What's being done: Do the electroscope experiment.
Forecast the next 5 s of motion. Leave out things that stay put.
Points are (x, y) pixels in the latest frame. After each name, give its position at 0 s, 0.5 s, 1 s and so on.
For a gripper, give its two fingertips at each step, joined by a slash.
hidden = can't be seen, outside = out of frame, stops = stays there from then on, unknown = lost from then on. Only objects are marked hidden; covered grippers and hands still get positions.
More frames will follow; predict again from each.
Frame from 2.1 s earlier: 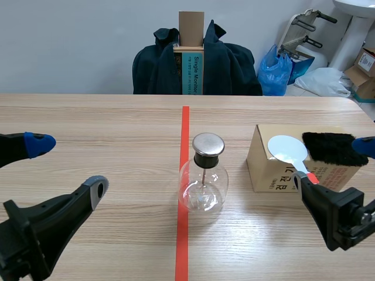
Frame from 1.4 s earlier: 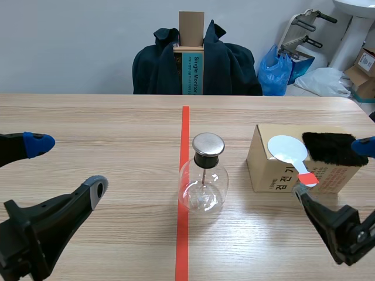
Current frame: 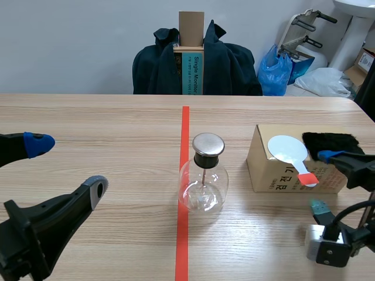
white plastic paddle with red-taped handle: (291, 156) (291, 156) (291, 156) (291, 154) (304, 132) (342, 56) hidden hidden hidden (248, 131) (227, 135)
robot's left gripper: (48, 143)/(96, 176) (48, 143)/(96, 176) (48, 143)/(96, 176) (48, 144)/(96, 176) (48, 144)/(96, 176) (48, 144)/(96, 176) (84, 172)/(84, 172) (145, 186)/(145, 186) (169, 193)/(169, 193) stops
robot's right gripper: (314, 204)/(324, 160) (295, 199)/(304, 156) (295, 197)/(304, 158) (303, 175)/(304, 172) (317, 152)/(317, 151) outside outside outside (302, 113)/(303, 112) (260, 149)/(260, 148) (244, 156)/(244, 155)

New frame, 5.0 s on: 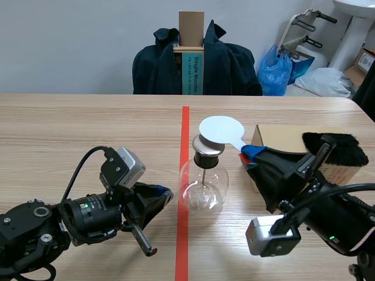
white plastic paddle with red-taped handle: (227, 135) (216, 143) (232, 133) (265, 122) (247, 127) (221, 140) (212, 146) (265, 131) (318, 117) hidden hidden
robot's left gripper: (168, 192)/(168, 192) (168, 192)/(168, 192) (168, 192)/(168, 192) (168, 192)/(168, 192) (168, 192)/(168, 192) (168, 192)/(168, 192) (168, 190)/(168, 190) (168, 190)/(168, 190) (168, 190)/(168, 190) (123, 186)/(123, 186) (74, 184)/(74, 184)
robot's right gripper: (244, 156)/(244, 155) (235, 165)/(235, 164) (247, 154)/(247, 153) (273, 140)/(274, 139) (260, 146)/(260, 145) (236, 164)/(236, 163) (232, 168)/(232, 167) (255, 149)/(255, 148) (310, 146)/(310, 145) outside outside

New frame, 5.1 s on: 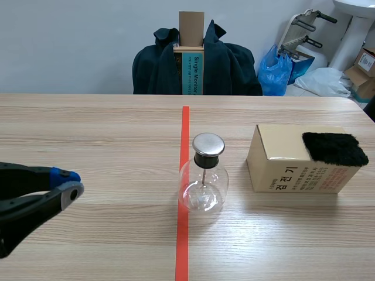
white plastic paddle with red-taped handle: hidden (365, 131) (356, 143) (352, 156) (354, 157) (343, 157) (342, 157) (341, 156) (345, 156) (341, 156) hidden
robot's left gripper: (74, 181)/(74, 181) (71, 169)/(92, 229) (73, 173)/(96, 231) (69, 168)/(95, 223) stops
robot's right gripper: outside outside (354, 165)/(354, 165) (345, 177)/(345, 177) (343, 180)/(344, 179) (350, 179)/(351, 178) (342, 176)/(343, 175) (326, 179)/(326, 178) (341, 180)/(342, 179) (337, 178)/(338, 177) outside

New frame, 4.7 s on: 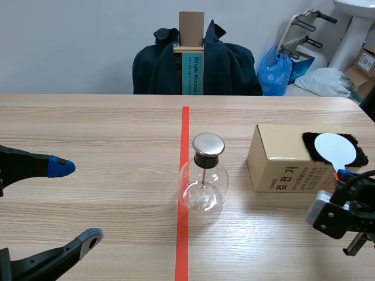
white plastic paddle with red-taped handle: (337, 155) hidden hidden hidden (269, 77) (253, 129) (233, 134) (217, 139) (220, 137) (245, 125) (257, 135)
robot's left gripper: (69, 170)/(95, 226) (69, 170)/(95, 226) (117, 214)/(117, 214) (159, 200)/(159, 200) (163, 198)/(163, 198) stops
robot's right gripper: (339, 177)/(339, 177) outside outside outside (283, 89)/(283, 88) (266, 143)/(266, 142) (252, 152)/(253, 152) (237, 160)/(237, 159) (236, 161)/(236, 160) (259, 148)/(259, 148) (272, 152)/(272, 152)

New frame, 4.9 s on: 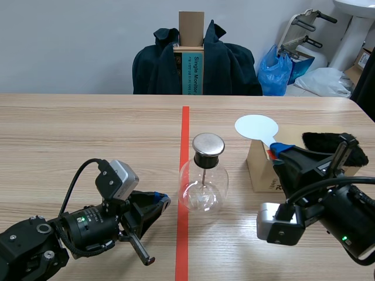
white plastic paddle with red-taped handle: (261, 133) (240, 142) (219, 150) (241, 137) (259, 127) (261, 127) (231, 141) (226, 144) (226, 144) (232, 140) (270, 124)
robot's right gripper: (272, 152)/(273, 151) (252, 162)/(252, 161) (240, 172)/(240, 172) (246, 166)/(246, 165) (280, 144)/(281, 143) (273, 147)/(274, 146) (248, 164)/(248, 163) (246, 166)/(246, 165) (246, 166)/(246, 165) (247, 165)/(247, 164) (284, 142)/(284, 142)

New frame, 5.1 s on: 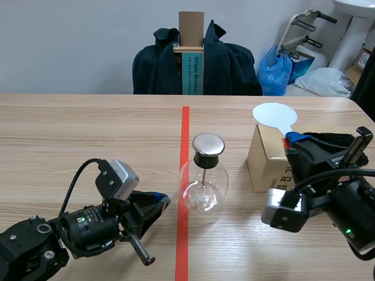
white plastic paddle with red-taped handle: (278, 121) (263, 125) (230, 141) (222, 147) (244, 138) (288, 119) (252, 131) (221, 148) (226, 148) (270, 134) (315, 119)
robot's right gripper: (288, 141)/(288, 140) (276, 146)/(276, 145) (249, 163)/(249, 162) (240, 172)/(240, 171) (253, 160)/(253, 159) (295, 138)/(296, 137) (265, 151)/(266, 150) (242, 170)/(242, 169) (239, 173)/(239, 172) (275, 146)/(275, 145) (319, 137)/(319, 137)

